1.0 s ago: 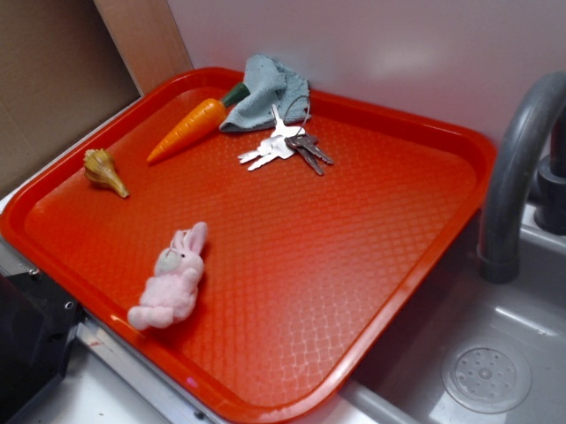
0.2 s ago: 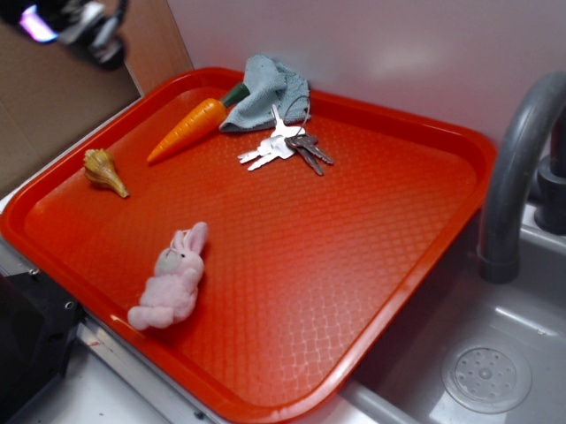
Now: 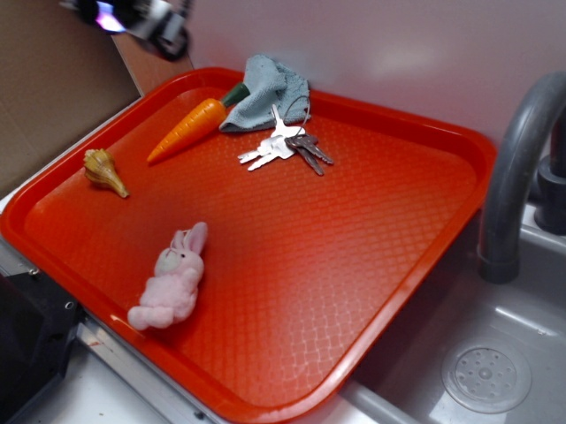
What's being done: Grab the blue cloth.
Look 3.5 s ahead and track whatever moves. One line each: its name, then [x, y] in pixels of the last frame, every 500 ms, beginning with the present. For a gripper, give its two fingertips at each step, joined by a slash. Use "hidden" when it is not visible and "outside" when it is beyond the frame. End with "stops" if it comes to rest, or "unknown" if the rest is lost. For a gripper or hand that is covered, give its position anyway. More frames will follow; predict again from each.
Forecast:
blue cloth: [267, 95] [267, 95] [267, 95] [267, 97] [267, 98] [264, 100] [255, 99] [190, 78]
orange toy carrot: [198, 123] [198, 123] [198, 123] [193, 125] [187, 127] [171, 130] [170, 124] [170, 125]
robot's right gripper: [124, 28]/[170, 48] [156, 31]/[196, 54] [212, 51]/[253, 76] [245, 59]/[284, 82] [256, 87]/[290, 104] [248, 105]/[264, 113] [242, 95]/[252, 100] [184, 25]/[195, 25]

